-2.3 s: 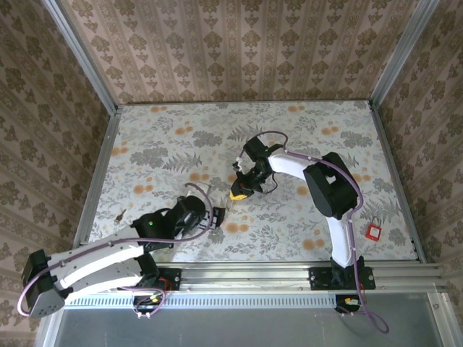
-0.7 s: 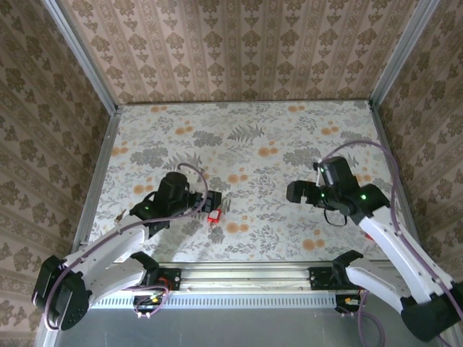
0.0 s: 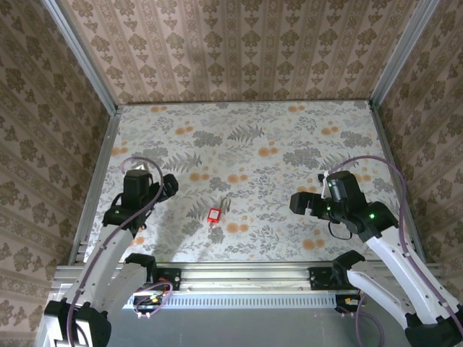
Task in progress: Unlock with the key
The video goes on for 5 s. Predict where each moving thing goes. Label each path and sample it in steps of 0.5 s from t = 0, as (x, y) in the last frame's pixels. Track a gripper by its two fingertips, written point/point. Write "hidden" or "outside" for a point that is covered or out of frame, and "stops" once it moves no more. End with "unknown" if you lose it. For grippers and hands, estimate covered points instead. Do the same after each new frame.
small metal key: hidden hidden hidden hidden hidden hidden hidden hidden (214, 167) (245, 169) (260, 170)
robot's left gripper: (147, 191)/(171, 181) (124, 202)/(147, 187) (109, 226)/(128, 207) (111, 225)/(126, 208) (112, 224)/(123, 210) (115, 221)/(121, 213) (121, 214)/(121, 214) (160, 186)/(160, 186) (214, 160)/(214, 160) (244, 166)/(244, 166) (256, 167)/(256, 167)
robot's right gripper: (293, 202)/(318, 205) (290, 201)/(314, 204) (287, 201)/(311, 204) (286, 203)/(309, 206) (285, 204)/(308, 206) (286, 205)/(309, 208) (287, 206)/(309, 208) (280, 196)/(300, 204) (260, 167)/(270, 186) (256, 163)/(257, 187) (258, 162)/(257, 186)

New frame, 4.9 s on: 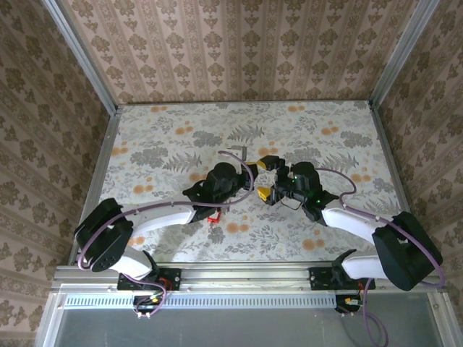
small metal key: (259, 168) (265, 177) (268, 181) (268, 181) (267, 176) (273, 175) (276, 181) (276, 183) (276, 183) stops
robot's left gripper: (255, 164)/(256, 164) (263, 179)/(263, 179) (266, 180)/(266, 180) (265, 181)/(265, 181) (262, 177)/(262, 177) (271, 171)/(271, 171) (274, 177)/(274, 178) (273, 179)/(273, 179) (272, 180)/(272, 180) (274, 180)/(274, 180) (275, 185)/(275, 185)
robot's right gripper: (258, 163)/(258, 187) (259, 162)/(258, 186) (265, 167)/(263, 184) (266, 170)/(266, 182) (268, 167)/(266, 189) (269, 165)/(266, 189) (270, 162)/(266, 185) (272, 165)/(269, 183) (274, 171)/(271, 184) (274, 174)/(273, 181) (276, 181)/(276, 181)

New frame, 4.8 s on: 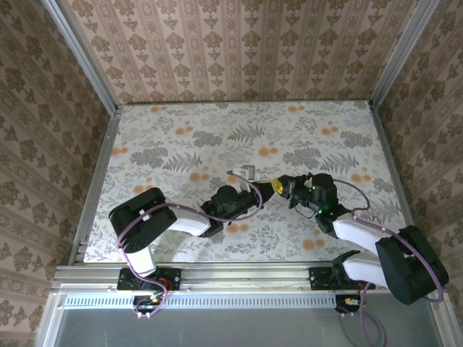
small metal key: (277, 184) (283, 185) (291, 184) (294, 183) (293, 184) (293, 184) (293, 184) (285, 187) (279, 191) (276, 196) (276, 197)
robot's left gripper: (275, 182)/(275, 183) (261, 189)/(269, 191) (270, 182)/(280, 185) (280, 191)/(288, 191) (287, 185)/(292, 184) (291, 185)/(293, 184) (294, 184)/(294, 184) (290, 193)/(290, 193) (272, 195)/(272, 195) stops
robot's right gripper: (275, 179)/(275, 180) (282, 179)/(282, 179) (293, 173)/(293, 174) (295, 172)/(295, 172) (294, 173)/(294, 173) (295, 173)/(295, 173) (296, 173)/(296, 173) (299, 168)/(301, 175) (285, 171)/(289, 175) (277, 185)/(280, 186) (275, 188)/(276, 189)

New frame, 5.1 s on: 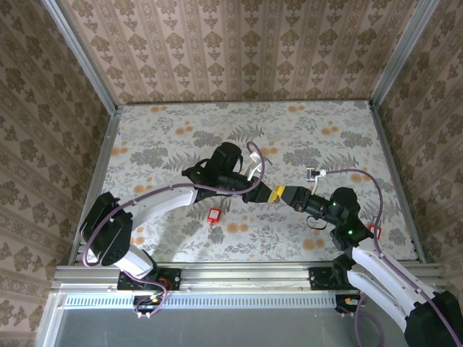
small metal key: (276, 197) (277, 197) (276, 186) (271, 184) (271, 184) (271, 185) (270, 186) (270, 187) (271, 188) stops
robot's left gripper: (275, 197)/(275, 197) (272, 191)/(277, 197) (264, 188)/(274, 201) (265, 178)/(271, 185) (269, 186)/(272, 192) (270, 187)/(272, 192) (271, 191)/(272, 193) stops
robot's right gripper: (276, 188)/(276, 188) (278, 187)/(278, 187) (276, 176)/(276, 176) (272, 175)/(272, 175) (272, 175)/(272, 175) (271, 176)/(271, 176) (271, 176)/(271, 177) (271, 176)/(271, 177) (273, 179)/(273, 179) (276, 182)/(276, 182) (278, 187)/(278, 187)

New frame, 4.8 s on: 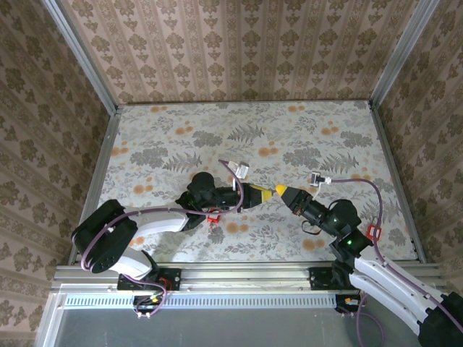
red padlock: (374, 230) (374, 230) hidden (374, 230) (374, 230) (372, 227) (369, 224) (362, 219) (351, 214) (333, 209) (323, 205)
small metal key: (273, 192) (271, 189) (261, 184) (253, 186) (254, 185) (255, 185) (256, 186) (256, 187) (254, 185) stops
robot's left gripper: (269, 193)/(269, 193) (267, 189)/(267, 189) (257, 186)/(257, 186) (249, 188)/(249, 188) (250, 185)/(250, 185) (250, 186)/(250, 186) (251, 188)/(251, 188) (251, 189)/(251, 189) (250, 186)/(250, 186) (246, 186)/(246, 186) (246, 186)/(246, 186)
robot's right gripper: (278, 186)/(278, 186) (280, 189)/(282, 190) (316, 181)/(336, 197) (358, 207)/(377, 230) (369, 222)/(381, 245) (369, 213)/(381, 231) (362, 211)/(374, 225) (352, 208)/(366, 221) (348, 208)/(355, 213) (328, 205)/(334, 211) (317, 199)/(330, 206)

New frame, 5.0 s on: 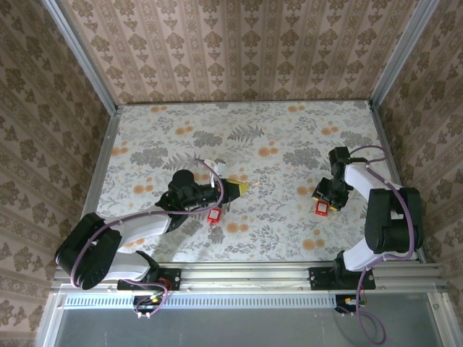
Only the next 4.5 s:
red padlock: (323, 205) (323, 206) (323, 207) (312, 192) (294, 171) (289, 171) (285, 172) (280, 172) (278, 173) (276, 173)
small metal key: (251, 185) (250, 186) (252, 188) (257, 188) (264, 186) stops
robot's left gripper: (246, 186)/(246, 186) (245, 187)/(245, 187) (244, 188)/(244, 188) (254, 194)/(254, 194) (260, 187)/(260, 187) stops
robot's right gripper: (317, 199)/(330, 206) (315, 206)/(329, 213) (317, 208)/(328, 213) (307, 193)/(313, 199) (286, 168)/(290, 174) (280, 168)/(284, 175) (277, 170)/(281, 177) (276, 169)/(280, 176) (274, 169)/(278, 175) (272, 171)/(276, 178)

